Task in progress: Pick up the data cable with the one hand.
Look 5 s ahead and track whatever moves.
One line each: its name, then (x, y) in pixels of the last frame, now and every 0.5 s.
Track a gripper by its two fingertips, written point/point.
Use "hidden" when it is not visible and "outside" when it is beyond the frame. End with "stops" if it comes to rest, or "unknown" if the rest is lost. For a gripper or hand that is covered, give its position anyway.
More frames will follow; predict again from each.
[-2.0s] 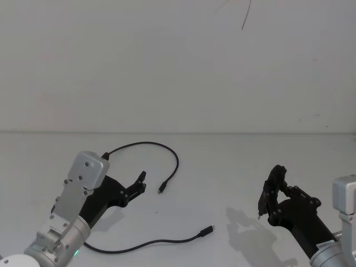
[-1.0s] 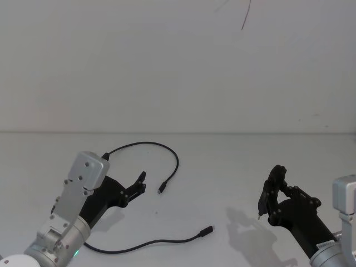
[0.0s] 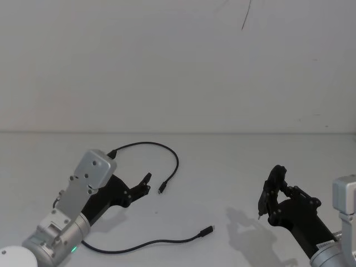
black data cable: (126, 199) (126, 199) (126, 199) (128, 199) (131, 200) (133, 200) (133, 199) stops
robot's left gripper: (118, 152)/(150, 176) (129, 159)/(155, 190) (132, 175)/(153, 207) (137, 189)/(155, 221) (141, 202)/(157, 235) (147, 211)/(162, 245) (149, 211)/(164, 244) (151, 200)/(167, 233) (154, 208)/(168, 243) (154, 213)/(169, 248) (155, 219)/(170, 254)

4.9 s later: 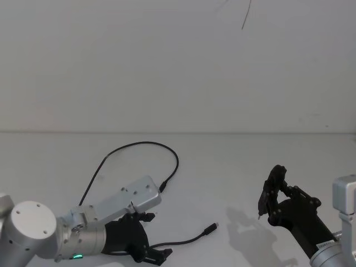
black data cable: (136, 199) (136, 200) (136, 200) (136, 200) (135, 199) (134, 198) (134, 197) (141, 195) (148, 193) (151, 192) (152, 192)
black voltage tester pen: (270, 190) (270, 190) (270, 190) (270, 190) (270, 190) (270, 189) (270, 189) (273, 184) (277, 181) (285, 181) (289, 182)
robot's left gripper: (155, 218)/(170, 252) (156, 224)/(169, 255) (157, 229)/(167, 252) (158, 232)/(166, 249) (158, 236)/(163, 247) (158, 240)/(159, 242) (158, 240)/(160, 242) (166, 237)/(167, 239) (170, 232)/(171, 235) stops
robot's right gripper: (268, 184)/(278, 181) (268, 184)/(278, 181) (268, 184)/(278, 181) (268, 184)/(278, 181) (268, 184)/(278, 181) (268, 184)/(278, 181) (268, 184)/(278, 181) (270, 178)/(280, 176) (276, 173)/(285, 172) (287, 173)/(295, 173) (292, 173)/(299, 174)

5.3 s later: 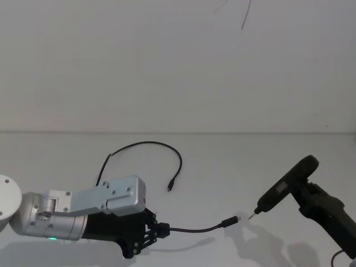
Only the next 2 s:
black voltage tester pen: (287, 184) (284, 184) (281, 183) (278, 182) (276, 182)
robot's right gripper: (288, 175)/(295, 176) (285, 176)/(292, 177) (281, 174)/(289, 174) (278, 174)/(286, 174) (277, 173)/(284, 174)

